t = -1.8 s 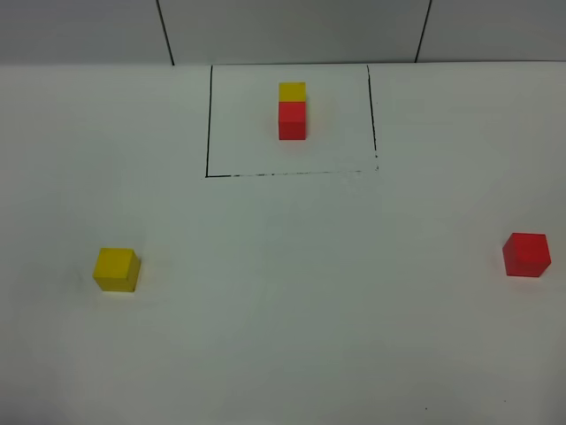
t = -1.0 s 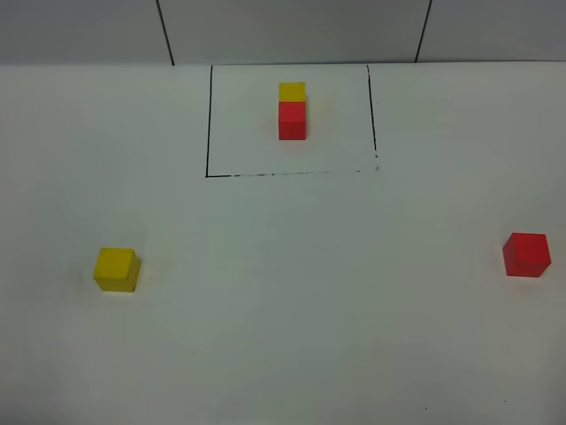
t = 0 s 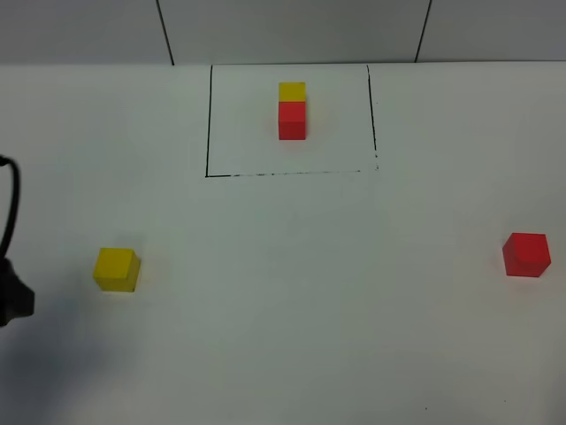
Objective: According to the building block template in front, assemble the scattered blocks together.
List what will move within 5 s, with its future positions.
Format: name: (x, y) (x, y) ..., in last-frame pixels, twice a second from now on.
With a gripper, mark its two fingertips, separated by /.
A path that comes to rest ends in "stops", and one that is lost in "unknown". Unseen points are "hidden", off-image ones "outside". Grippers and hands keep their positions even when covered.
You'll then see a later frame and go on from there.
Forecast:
yellow cube: (117, 269) (117, 269) (117, 269) (117, 269) (130, 249) (184, 237) (238, 224) (292, 212) stops
left gripper: (0, 321)/(4, 325) (34, 295)/(73, 300) (67, 270)/(142, 275) (87, 277)/(144, 280) (103, 244)/(146, 262) (166, 230)/(194, 254) (229, 216)/(241, 245) (291, 202)/(289, 237) (216, 138)/(249, 168) (115, 103)/(180, 123) (7, 157)/(80, 158)

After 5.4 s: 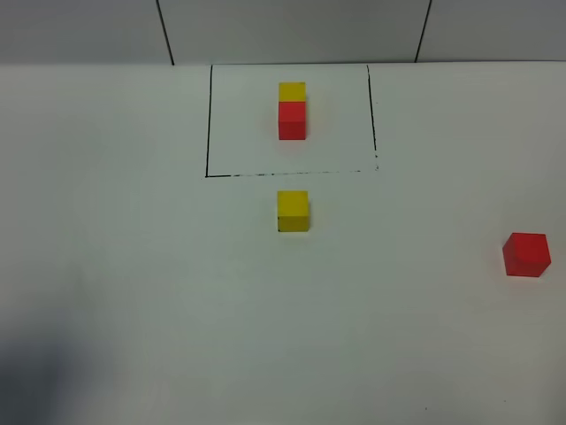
red cube: (526, 255) (526, 255) (526, 255) (526, 255) (526, 255) (526, 255) (526, 255) (522, 251) (472, 224) (398, 217) (340, 212)
right gripper: outside outside outside outside outside (522, 273)/(564, 277) (491, 267)/(561, 268) (498, 267)/(550, 264) (474, 244)/(492, 224) (406, 234)/(413, 211) (353, 227)/(353, 201)

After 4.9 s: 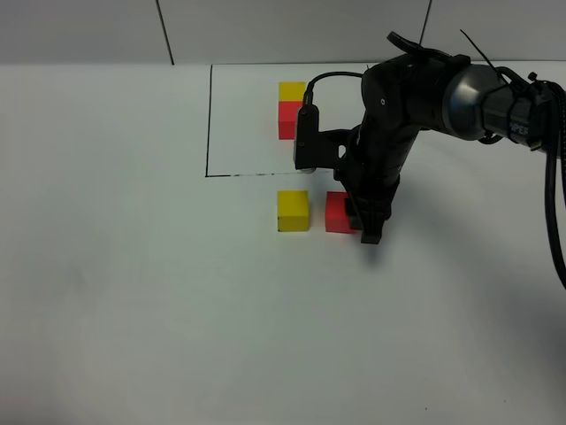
red cube: (341, 212) (337, 211) (332, 210) (328, 209) (326, 210) stops
right gripper: (354, 228)/(354, 201) (349, 226)/(349, 200) (345, 225)/(345, 199) (342, 225)/(342, 198) (339, 226)/(339, 199) (346, 225)/(346, 199) (372, 218)/(372, 192) (397, 211)/(397, 186) (347, 220)/(348, 186) (304, 235)/(309, 188) (306, 242)/(310, 192)

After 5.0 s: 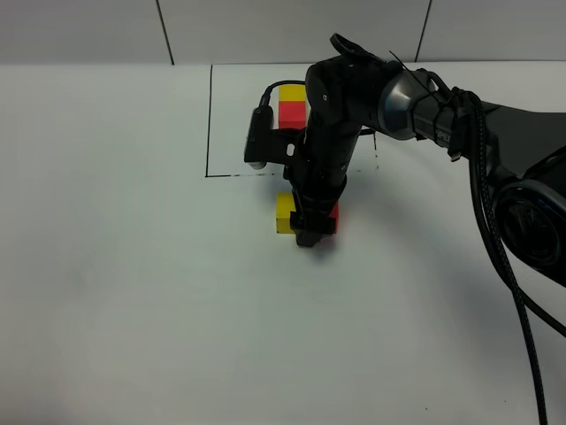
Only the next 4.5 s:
yellow cube: (292, 212) (293, 208) (302, 196) hidden (304, 198) stops
red cube: (323, 212) (323, 214) (321, 217) (313, 222) (307, 224) stops
right gripper: (306, 243)/(310, 191) (306, 232)/(312, 196) (298, 217)/(329, 201) (295, 221)/(331, 218) (280, 223)/(331, 223) (308, 181)/(384, 178) (471, 166)/(557, 164) outside outside outside

